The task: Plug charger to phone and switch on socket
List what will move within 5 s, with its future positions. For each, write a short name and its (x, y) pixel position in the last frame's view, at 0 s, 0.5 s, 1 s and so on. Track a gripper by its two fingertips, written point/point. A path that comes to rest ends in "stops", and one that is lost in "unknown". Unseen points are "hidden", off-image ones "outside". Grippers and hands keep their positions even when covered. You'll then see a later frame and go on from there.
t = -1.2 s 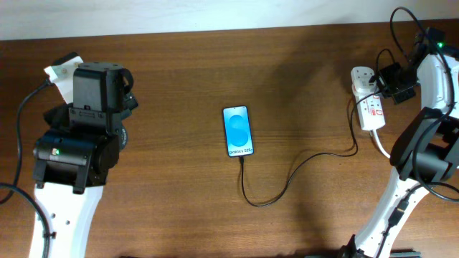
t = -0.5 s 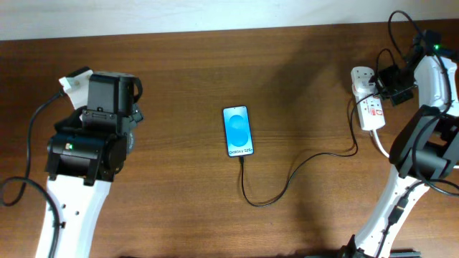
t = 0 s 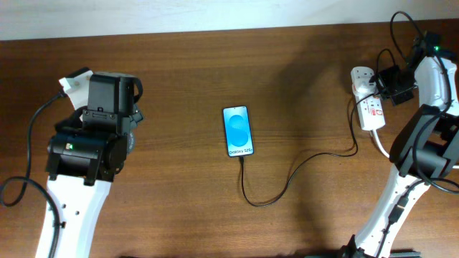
robot's left gripper: (74, 125)/(116, 104) (74, 127)/(116, 106) (56, 140)/(101, 113) (56, 140)/(101, 113) (56, 140)/(101, 113) (56, 140)/(101, 113) (56, 140)/(101, 113) (56, 140)/(101, 113) (56, 140)/(101, 113) (56, 140)/(101, 113) (79, 205)/(120, 183)
robot's right gripper: (374, 96)/(374, 96) (370, 101)/(370, 102) (443, 95)/(443, 95) (448, 122)/outside (407, 108)/(456, 136) (343, 135)/(374, 144) (338, 145)/(368, 150) (330, 151)/(363, 156) stops

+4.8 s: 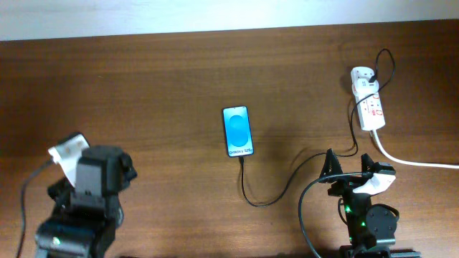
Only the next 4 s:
robot's left gripper: (70, 178)/(112, 154) (89, 196)/(127, 174) (99, 167)/(136, 155) (106, 167)/(146, 161) stops

